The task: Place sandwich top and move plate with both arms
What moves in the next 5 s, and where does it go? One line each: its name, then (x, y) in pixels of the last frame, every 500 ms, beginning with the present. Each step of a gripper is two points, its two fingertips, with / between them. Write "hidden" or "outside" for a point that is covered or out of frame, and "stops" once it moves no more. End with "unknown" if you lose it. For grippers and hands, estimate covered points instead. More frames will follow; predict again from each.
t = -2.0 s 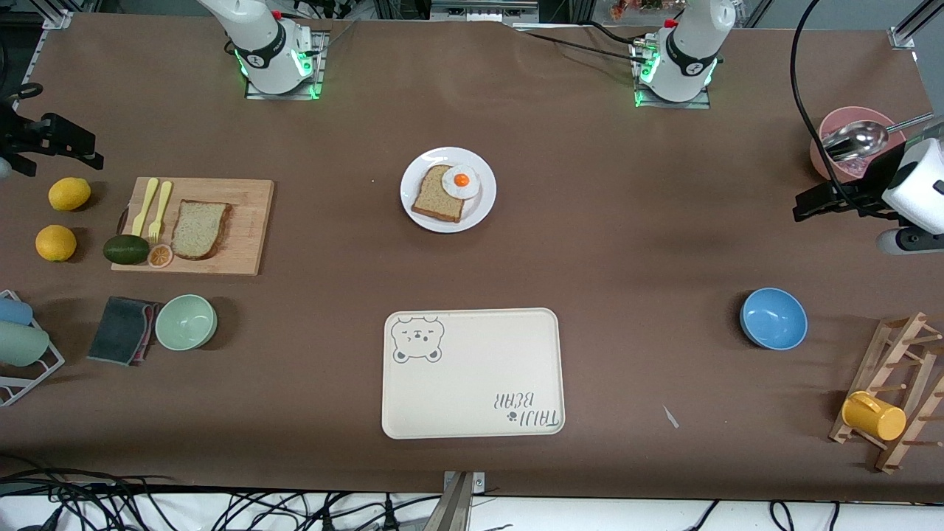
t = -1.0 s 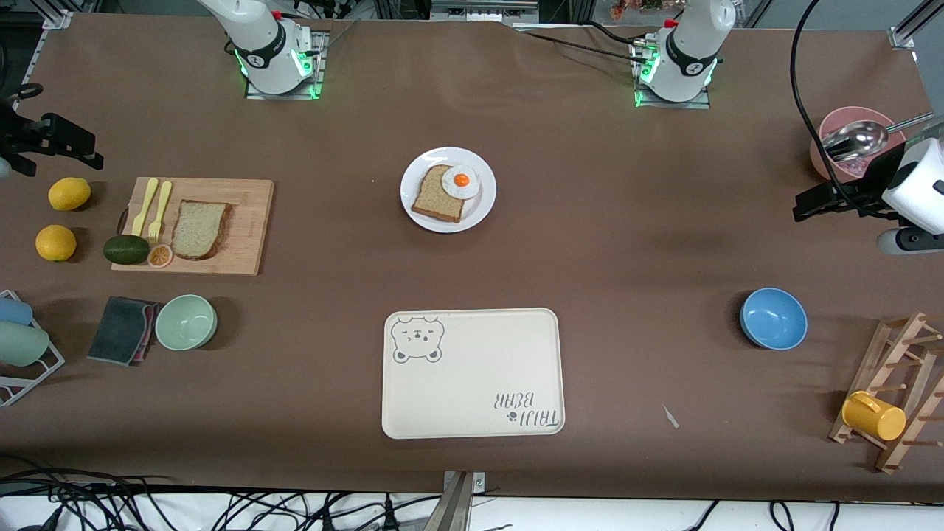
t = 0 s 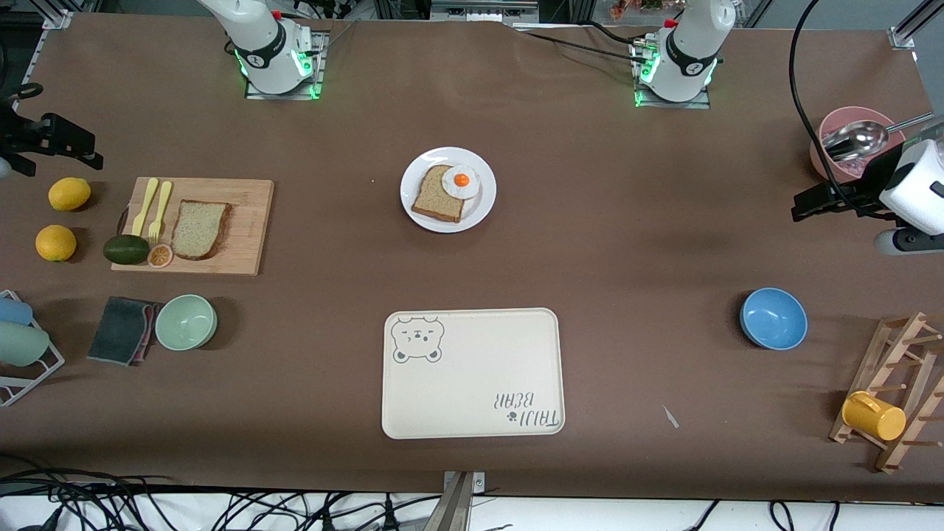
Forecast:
robot's right gripper: (36, 169)/(98, 164) (34, 169)/(96, 164) (40, 162)/(102, 157) (99, 205)/(152, 204) (150, 226)/(196, 231) (177, 242)/(218, 251) (195, 243)/(222, 250) (202, 244)/(217, 248) (202, 244)/(206, 245) (217, 237)/(220, 237) (300, 220)/(302, 220)

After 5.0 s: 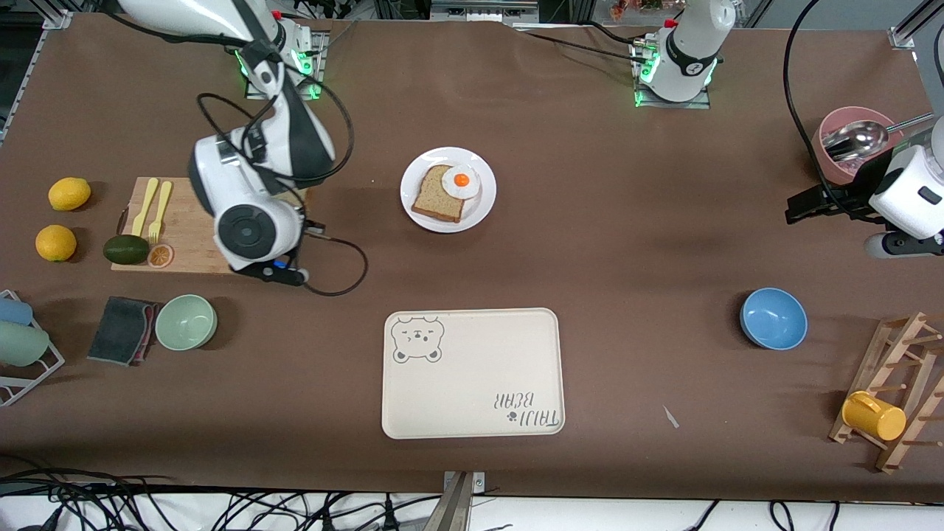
top bread slice: hidden (423, 178) hidden (444, 186) stops
robot's left gripper: (789, 217)/(847, 214) (789, 217)/(847, 214) (789, 217)/(847, 214) (789, 217)/(847, 214) (788, 217)/(846, 213) (780, 216)/(839, 214) (770, 224)/(829, 223) (747, 229)/(802, 231) (698, 237)/(740, 240) (687, 244)/(710, 259) (702, 232)/(713, 251)
robot's right gripper: (295, 221)/(297, 221) (395, 188)/(397, 189) (449, 187)/(450, 188) (447, 194)/(449, 195) (451, 199)/(454, 201) (442, 196)/(471, 211) (371, 201)/(416, 219) (246, 227)/(299, 233) (150, 231)/(207, 234) (96, 212)/(154, 215) (76, 198)/(136, 193)

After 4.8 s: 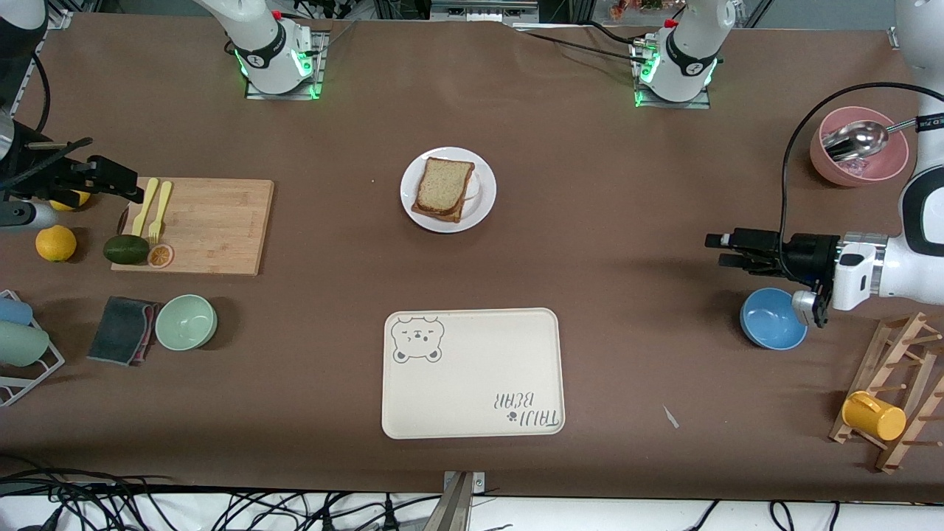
robot's left gripper: (706, 240)/(718, 258) (699, 231)/(710, 250) (693, 240)/(700, 256) (709, 251)/(713, 263) (683, 265)/(688, 273) (644, 268)/(654, 272) (581, 230)/(597, 235) (528, 209)/(545, 218) (499, 202)/(516, 211) (493, 200)/(511, 210) (480, 195)/(497, 208)
robot's right gripper: (80, 201)/(139, 197) (76, 184)/(136, 179) (70, 183)/(131, 179) stops

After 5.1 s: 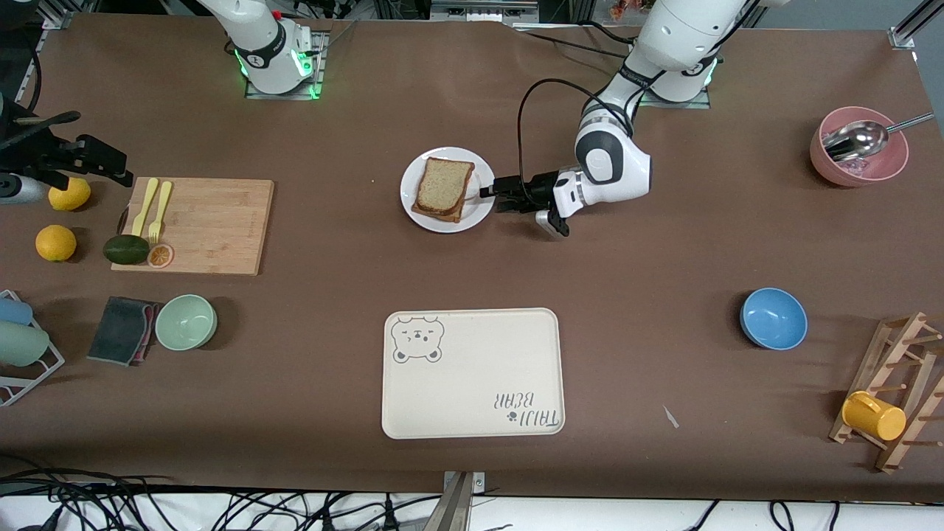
top bread slice: (444, 186) (444, 186) (444, 186) (444, 186) (444, 186) (444, 186) (443, 187) (446, 199) (450, 224) (457, 256) (470, 304)
white plate: (448, 189) (448, 189) (448, 189) (448, 189) (448, 189) (448, 189) (447, 190) (450, 202) (455, 227) (462, 259) (475, 305)
bottom bread slice: (441, 193) (441, 193) (441, 193) (441, 193) (441, 193) (441, 193) (440, 194) (443, 206) (448, 231) (456, 263) (469, 310)
fried egg: (460, 181) (460, 181) (460, 181) (460, 181) (460, 181) (460, 181) (459, 182) (462, 194) (467, 216) (475, 246) (487, 292)
robot's left gripper: (480, 194)/(496, 207) (476, 189)/(494, 203) (472, 186)/(488, 199) (474, 190)/(485, 199) (476, 192)/(481, 197) (478, 194)/(480, 196) (479, 195)/(480, 195) (483, 202)/(484, 203) (488, 222)/(489, 223) (497, 257)/(498, 258) (512, 302)/(512, 302)

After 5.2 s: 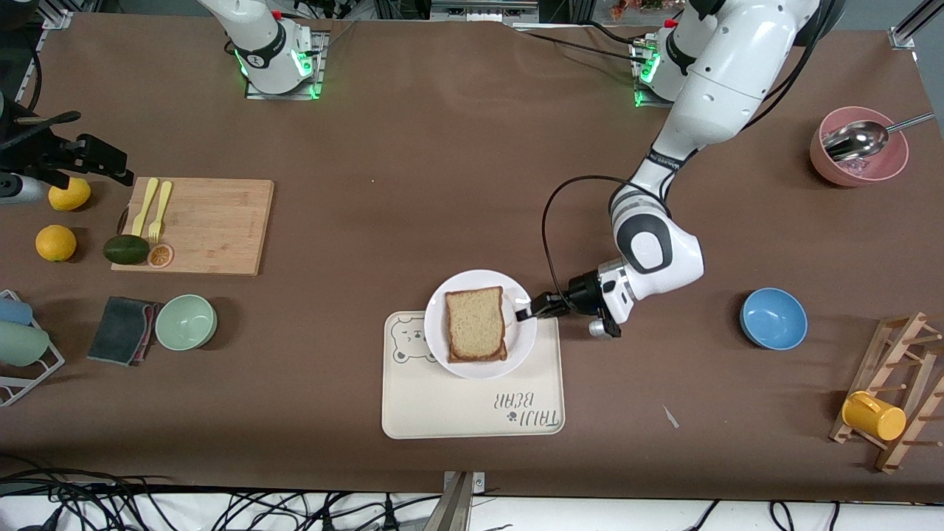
top bread slice: (475, 323) (482, 365) (484, 387) stops
white plate: (481, 323) (488, 363) (490, 385) stops
bottom bread slice: (475, 329) (484, 368) (487, 390) stops
fried egg: (491, 310) (498, 349) (500, 371) stops
robot's left gripper: (516, 318)/(517, 318) (522, 352)/(523, 352) (522, 371)/(523, 371) (522, 374)/(527, 373) (523, 375)/(534, 374) (527, 371)/(541, 371) (532, 363)/(551, 363) (560, 361)/(592, 362) (633, 346)/(674, 346) (722, 303)/(773, 299) (784, 244)/(842, 238)

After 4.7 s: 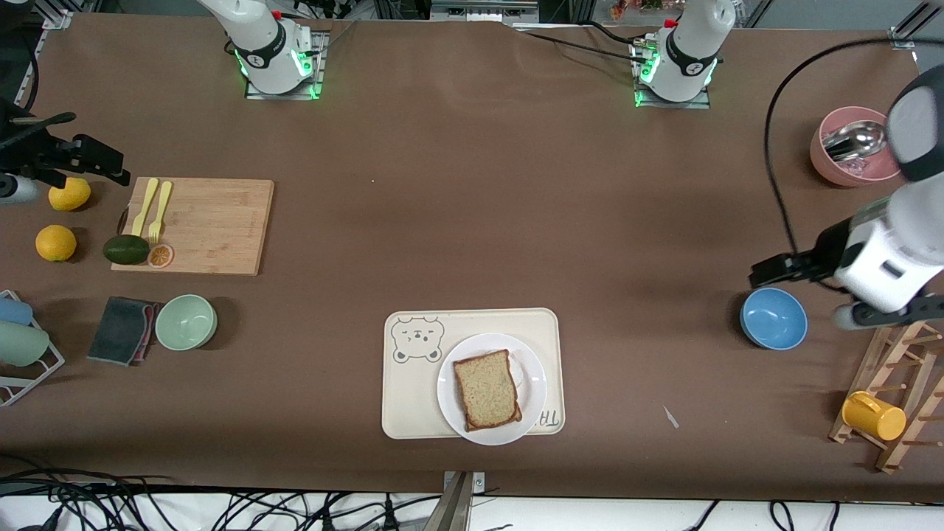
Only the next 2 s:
robot's left gripper: (753, 280)/(807, 275) (776, 232)/(832, 226) (756, 215)/(810, 211) (771, 218)/(825, 212) (788, 218)/(841, 210)

